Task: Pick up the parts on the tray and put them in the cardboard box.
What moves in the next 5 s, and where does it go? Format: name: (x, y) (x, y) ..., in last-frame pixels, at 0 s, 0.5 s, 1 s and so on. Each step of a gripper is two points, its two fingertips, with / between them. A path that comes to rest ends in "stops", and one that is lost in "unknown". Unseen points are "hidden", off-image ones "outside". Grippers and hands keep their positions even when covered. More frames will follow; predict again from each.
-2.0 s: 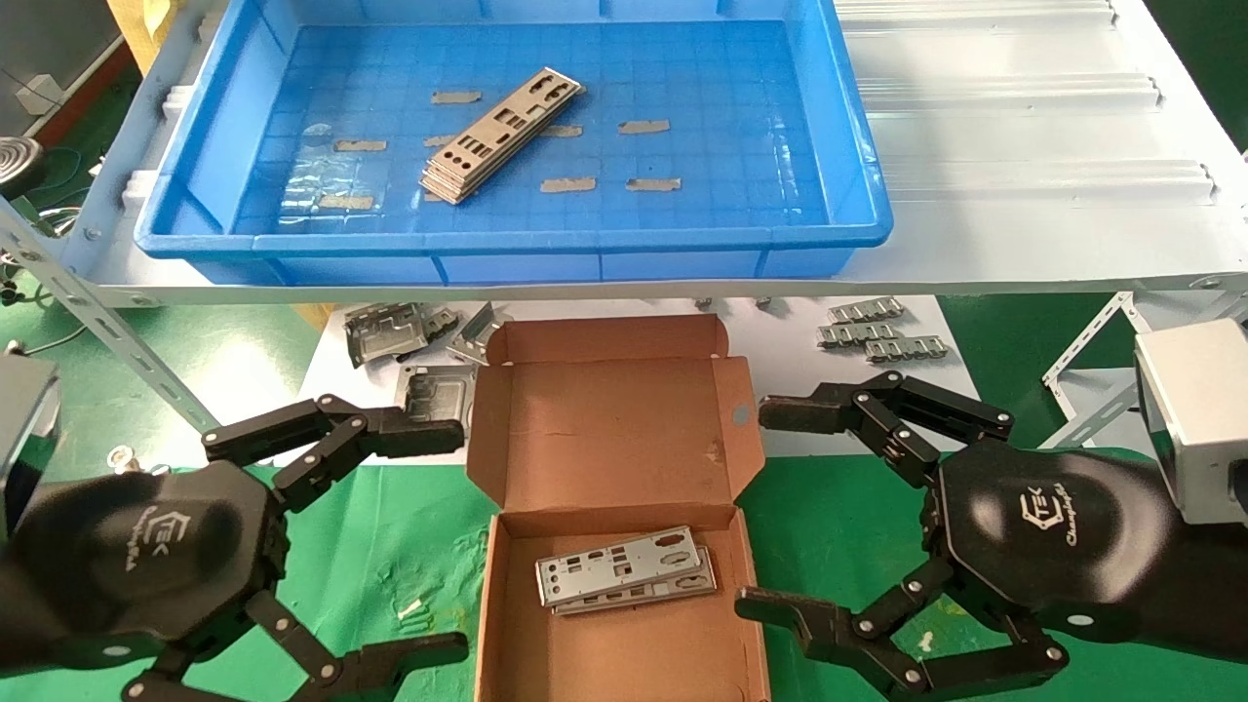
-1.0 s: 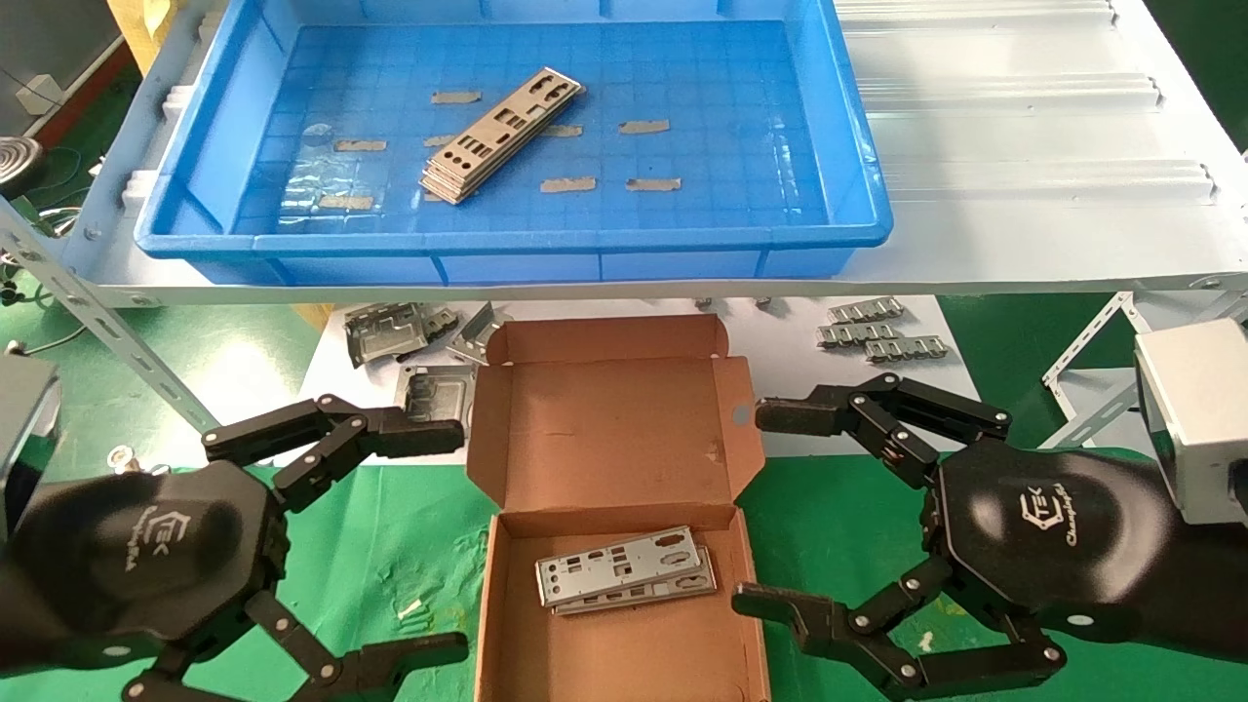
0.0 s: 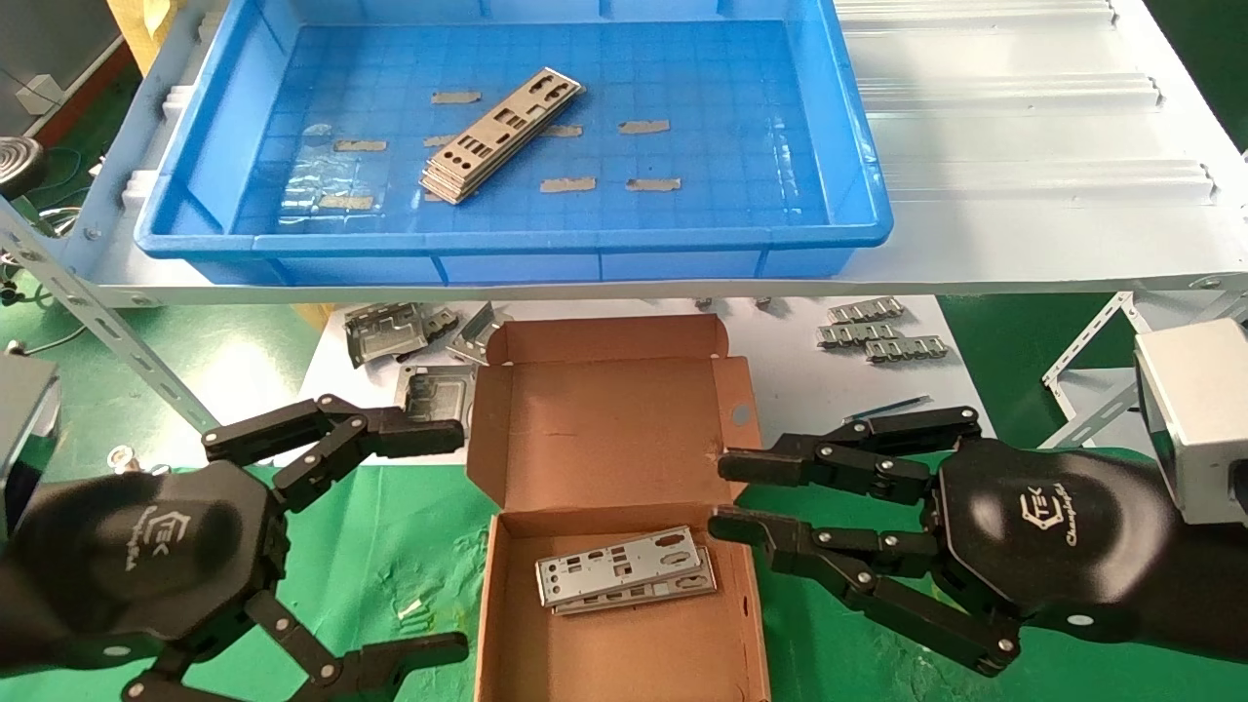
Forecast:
metal I/O shield plate: (503, 131) (503, 131) (503, 131) (503, 131) (503, 131) (503, 131) (502, 125) (494, 82) (486, 40) (508, 75) (524, 105)
stack of metal I/O shield plates: (501, 138) (501, 138) (501, 138) (501, 138) (501, 138) (501, 138) (500, 133) (492, 93) (484, 53) (507, 86) (523, 114)
left gripper: (464, 435)/(468, 645) (471, 387)/(485, 586) (519, 74)/(581, 175) (515, 36)/(590, 100) (483, 59)/(558, 116) (494, 78)/(557, 127) (503, 88)/(555, 130) (501, 48)/(548, 85) (499, 8)/(541, 40) (522, 41)/(562, 75) (534, 65)/(577, 105)
right gripper: (718, 464)/(708, 523) (716, 484)/(712, 499) (716, 484)/(712, 499) (716, 484)/(712, 499) (717, 480)/(712, 504) (729, 452)/(714, 541) (740, 426)/(717, 575) (749, 419)/(726, 588) (758, 412)/(735, 602) stops

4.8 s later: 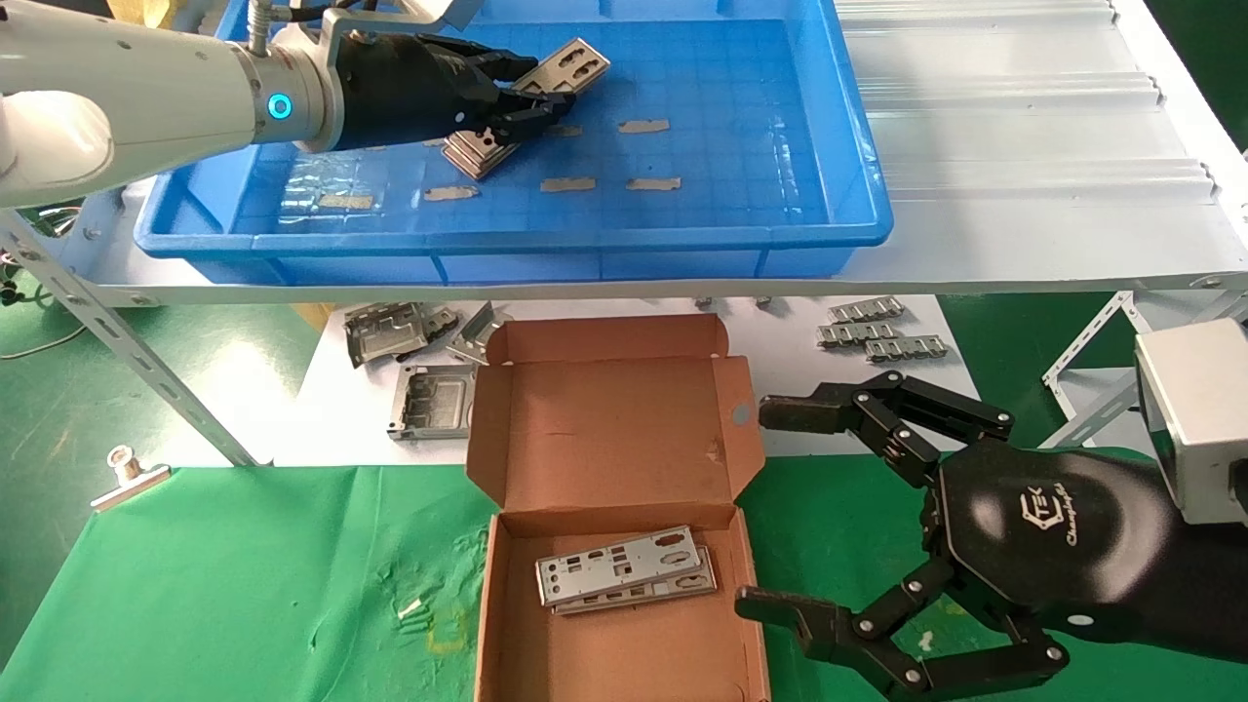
metal I/O shield plate: (525, 101) (523, 111) (523, 111) (523, 110) (522, 90) (519, 71) (520, 270) (562, 479) (610, 570) (622, 599) (626, 622)
left gripper: (538, 66)/(577, 101) (525, 62)/(577, 111) (523, 62)/(583, 111) (529, 72)/(574, 107) (529, 57)/(566, 85) (526, 42)/(561, 78) (545, 233)/(556, 295) (588, 440)/(588, 512) (625, 535)/(630, 597) (635, 516)/(646, 584) (634, 490)/(652, 595)

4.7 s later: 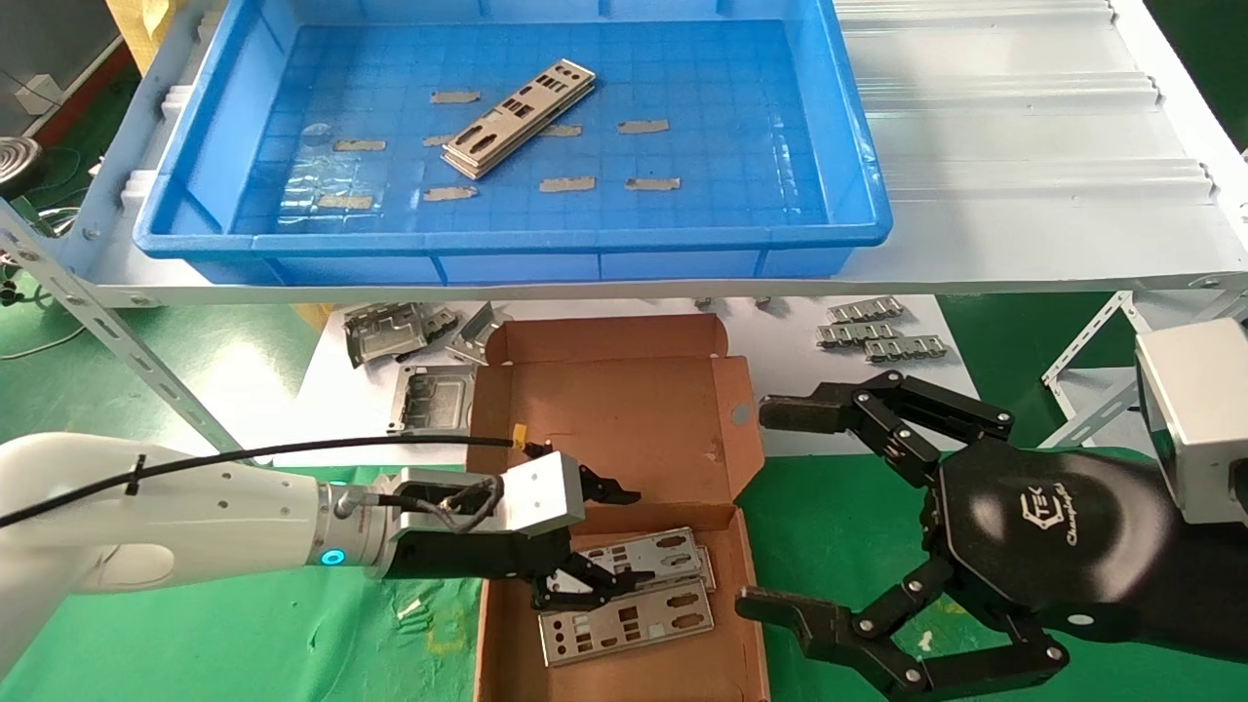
left gripper: (640, 497)/(653, 575) (630, 486)/(651, 608) (604, 470)/(626, 601) (578, 454)/(600, 594) (550, 440)/(570, 594) (512, 439)/(524, 619) (474, 437)/(479, 645) (460, 436)/(462, 652) stops

